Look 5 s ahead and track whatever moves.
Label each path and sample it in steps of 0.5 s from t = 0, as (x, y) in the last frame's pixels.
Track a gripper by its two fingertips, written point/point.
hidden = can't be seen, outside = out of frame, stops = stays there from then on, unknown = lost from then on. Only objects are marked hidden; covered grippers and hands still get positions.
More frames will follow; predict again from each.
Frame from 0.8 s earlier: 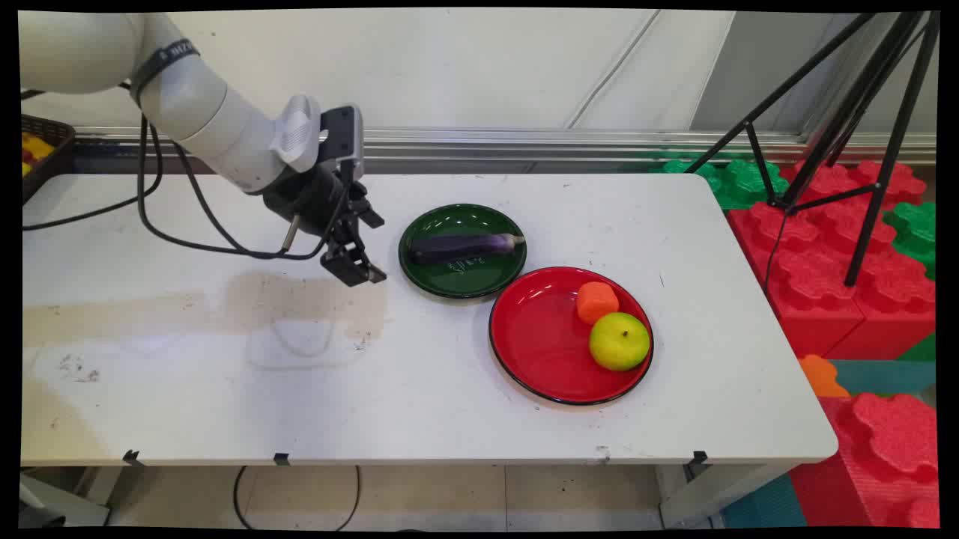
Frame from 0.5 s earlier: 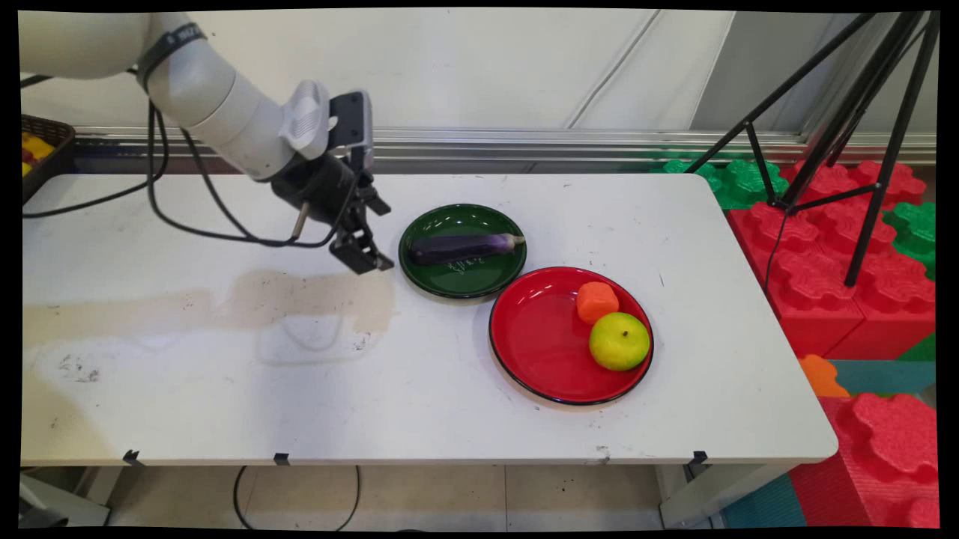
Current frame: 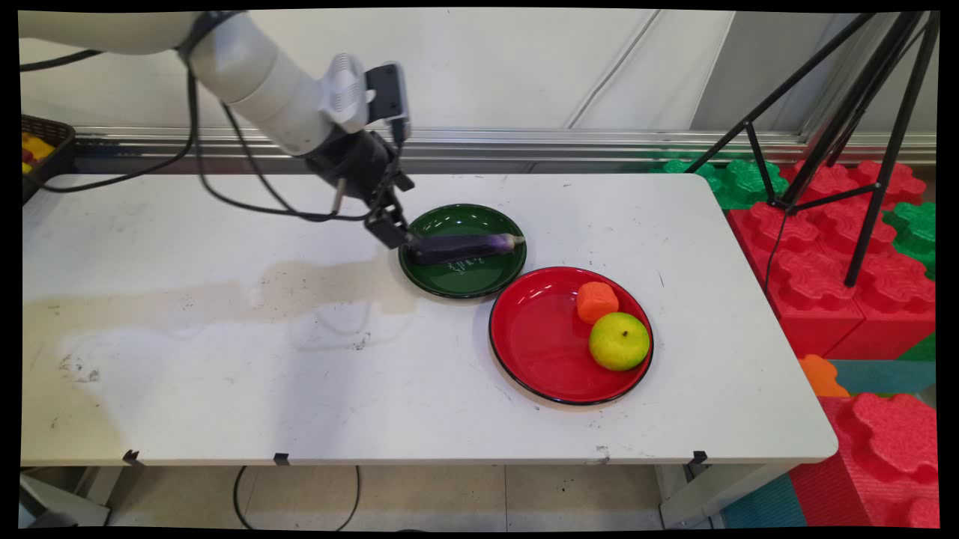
purple eggplant: (462, 247) (462, 247) (461, 247) (461, 246) (459, 244) (453, 227) (436, 222) (415, 243) (408, 273) (402, 303) (399, 320)
black robot gripper: (415, 240)/(412, 184) (452, 235)/(442, 188) (456, 240)/(447, 204) (458, 245)/(451, 221) (459, 248)/(453, 233) (452, 232)/(448, 217) (436, 229)/(436, 212) (414, 253)/(418, 233) (408, 283)/(413, 264) (401, 313)/(409, 295) (397, 331)/(406, 313)

